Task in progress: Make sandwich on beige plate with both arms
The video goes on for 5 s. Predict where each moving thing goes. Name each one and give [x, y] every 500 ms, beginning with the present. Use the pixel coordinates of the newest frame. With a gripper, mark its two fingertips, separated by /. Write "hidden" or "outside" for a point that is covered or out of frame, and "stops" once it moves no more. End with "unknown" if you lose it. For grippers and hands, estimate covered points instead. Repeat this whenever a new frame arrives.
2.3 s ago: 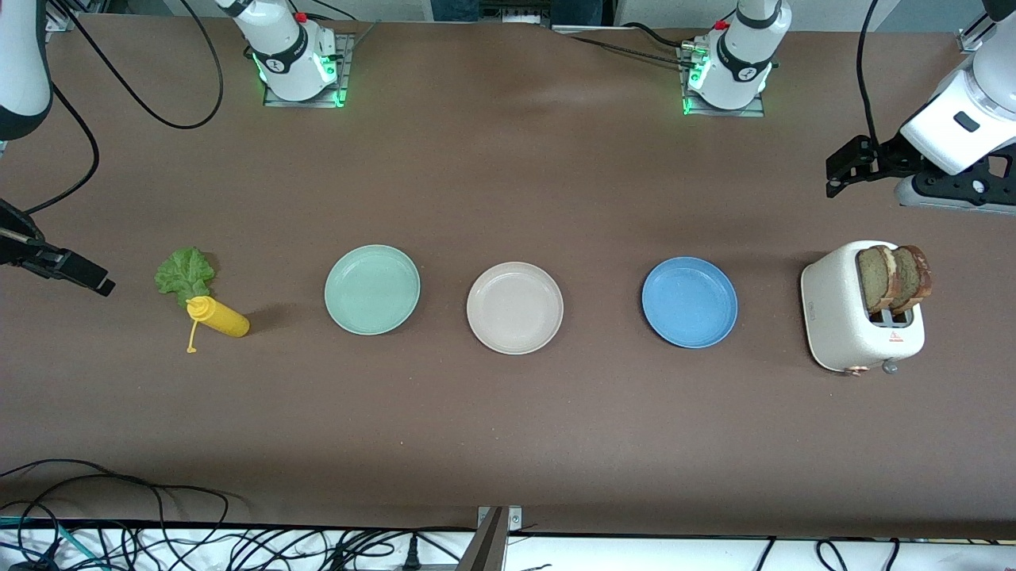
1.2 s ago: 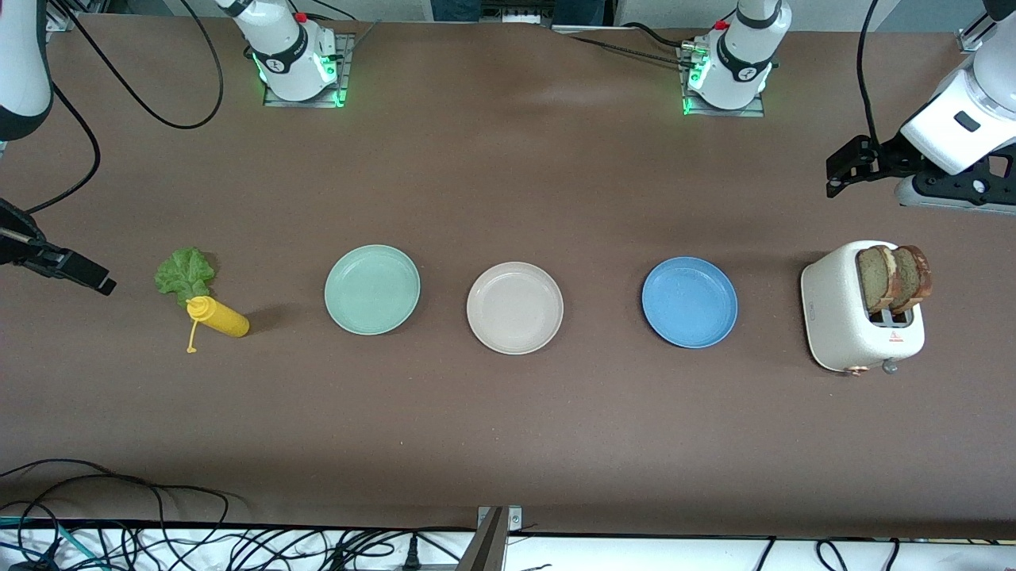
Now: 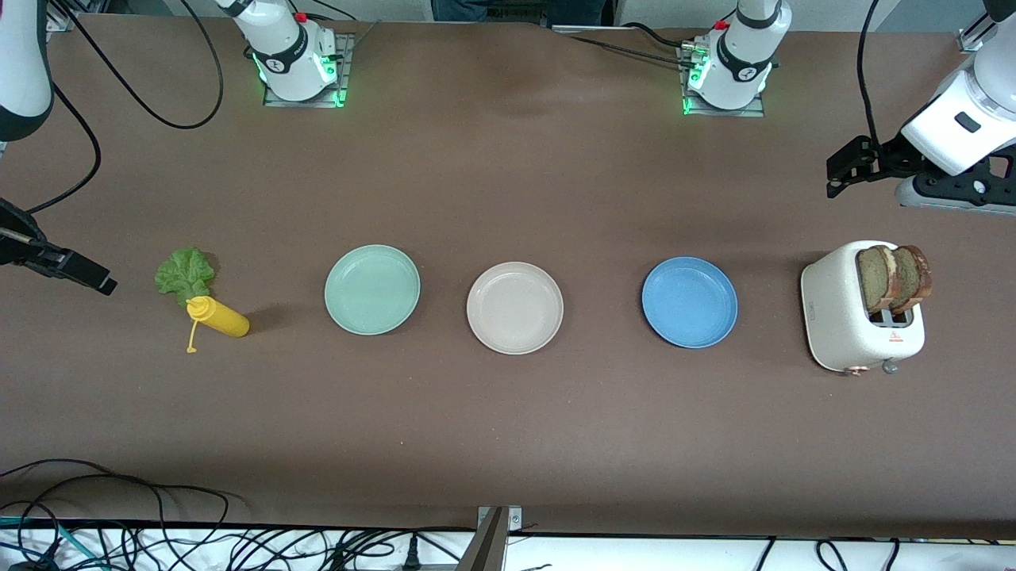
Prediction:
robot's left gripper: [832, 192]/[898, 199] [832, 192]/[898, 199] [832, 192]/[898, 199] [832, 192]/[898, 199] [832, 192]/[898, 199] [832, 192]/[898, 199] [833, 192]/[899, 199] [833, 192]/[900, 199] [833, 192]/[900, 199] [843, 208]/[907, 212] [874, 249]/[931, 254]

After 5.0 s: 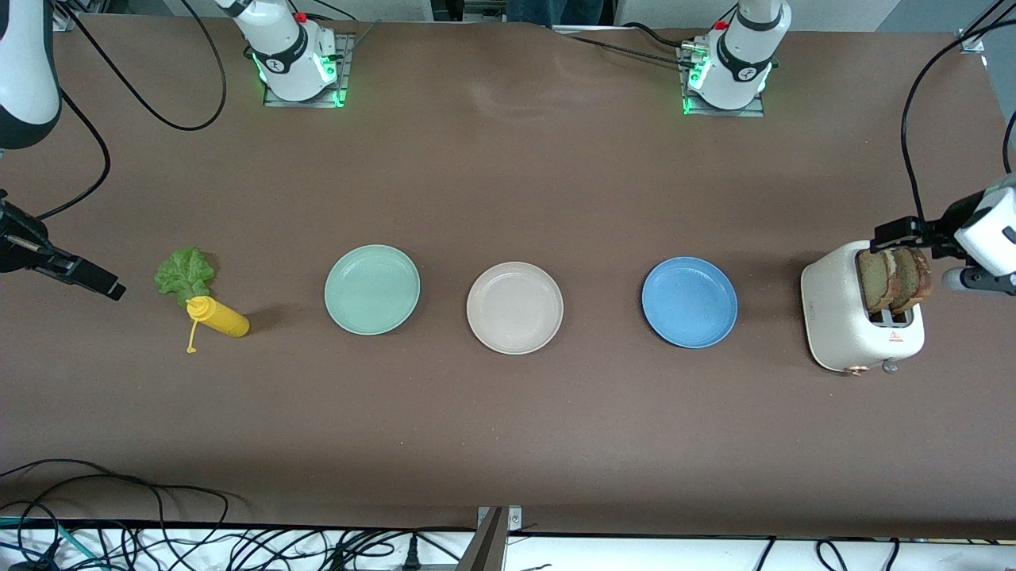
slice of brown bread: [876, 281] [876, 281] [876, 281] [876, 280] [872, 267] [867, 255] [803, 249] [688, 250] [585, 261] [540, 277] [524, 291]
robot's left gripper: [874, 247]/[931, 252] [859, 274]/[914, 280] [847, 273]/[899, 276] [865, 273]/[878, 273] [888, 258]/[895, 258] [903, 236]/[910, 236] [814, 225]/[820, 227] [696, 232]/[701, 234] [595, 257]/[599, 258] [534, 287]/[537, 289] [530, 295]/[533, 297]

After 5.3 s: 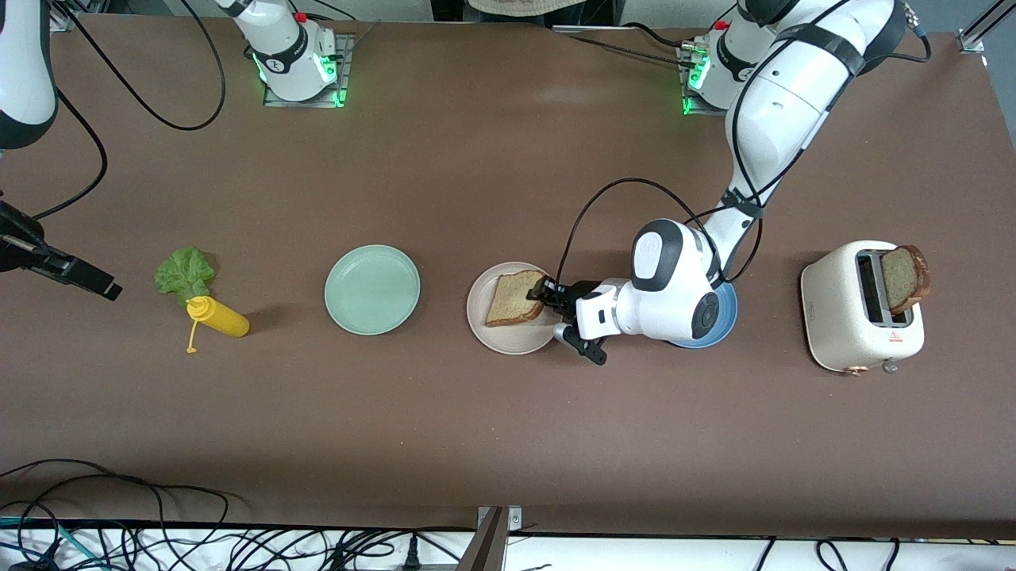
robot's left gripper: [529, 294]/[532, 296] [527, 292]/[547, 310] [550, 297]/[577, 322] [616, 299]/[649, 325] [697, 297]/[746, 321] [784, 276]/[842, 295] [811, 220]/[874, 238] [840, 231]/[902, 243] [824, 215]/[887, 221] stops
robot's right gripper: [64, 275]/[114, 294] [64, 275]/[114, 294] [64, 275]/[114, 294] [65, 277]/[115, 295] [164, 294]/[204, 320] [337, 317]/[361, 353] [446, 321]/[468, 356] [475, 316]/[497, 348] [490, 303]/[514, 332] [431, 315]/[463, 343] [330, 311]/[372, 336]

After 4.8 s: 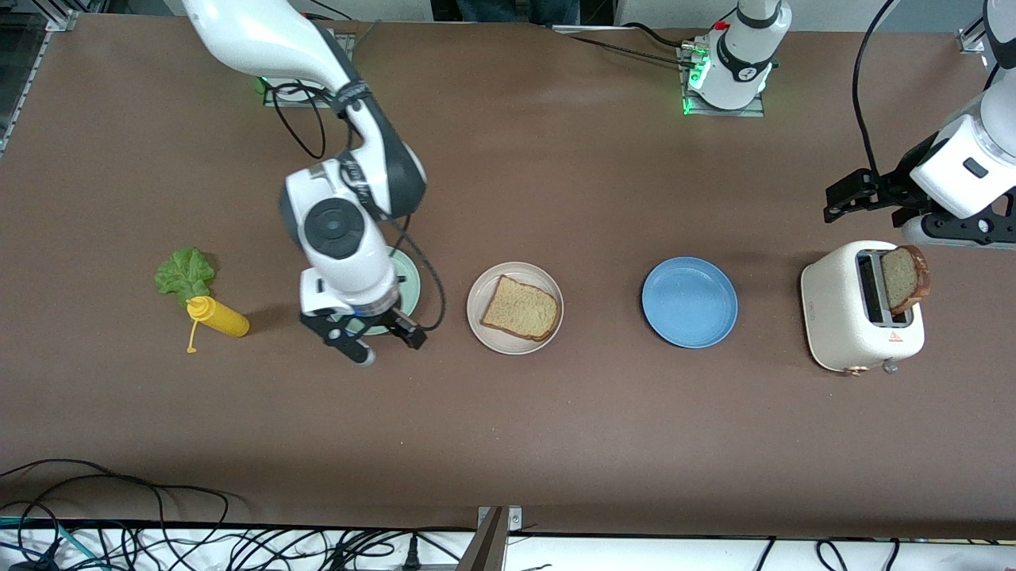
green lettuce leaf: [186, 276] hidden hidden hidden [186, 276] [186, 276] [186, 277] [186, 280] [179, 296] [151, 307] [131, 313]
robot's right gripper: [373, 315]/[411, 343] [284, 306]/[331, 329] [204, 288]/[258, 305] [123, 267]/[182, 275] [121, 269]/[172, 265] [147, 269]/[193, 261] [151, 276]/[195, 266] [172, 282]/[207, 273] [186, 289]/[195, 286] [157, 300]/[162, 298] [127, 302]/[133, 301]

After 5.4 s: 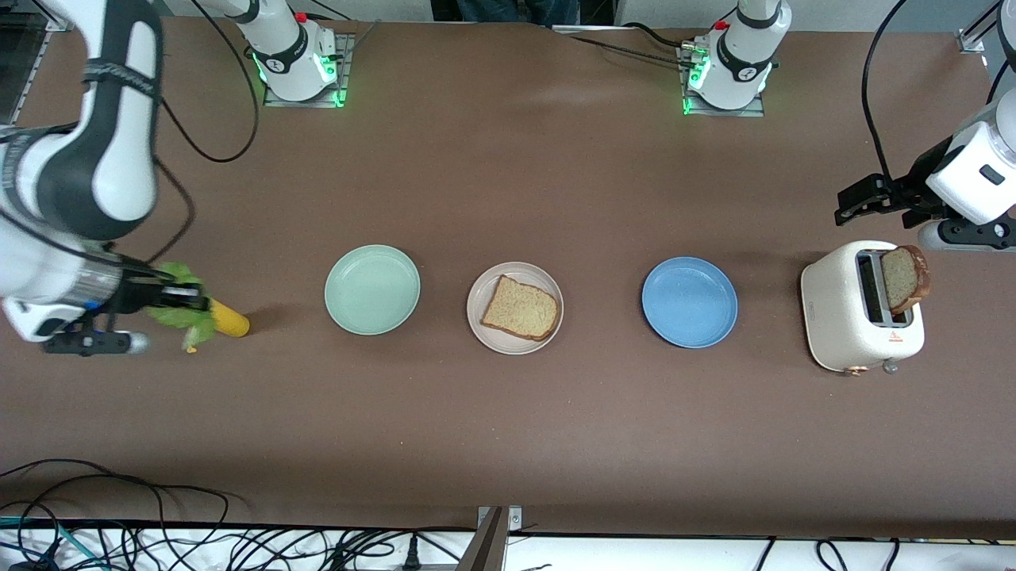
green lettuce leaf: [183, 305] [291, 305] [399, 306] [499, 306] [507, 309] [518, 310] stops
robot's right gripper: [203, 304]/[209, 304] [359, 315]/[364, 318] [469, 325]/[472, 329] [505, 312]/[508, 316] [512, 311]/[517, 315] [506, 307]/[530, 327] [466, 310]/[502, 336] [322, 300]/[368, 318] [186, 292]/[235, 289] [133, 286]/[173, 263] [132, 308]/[160, 269]

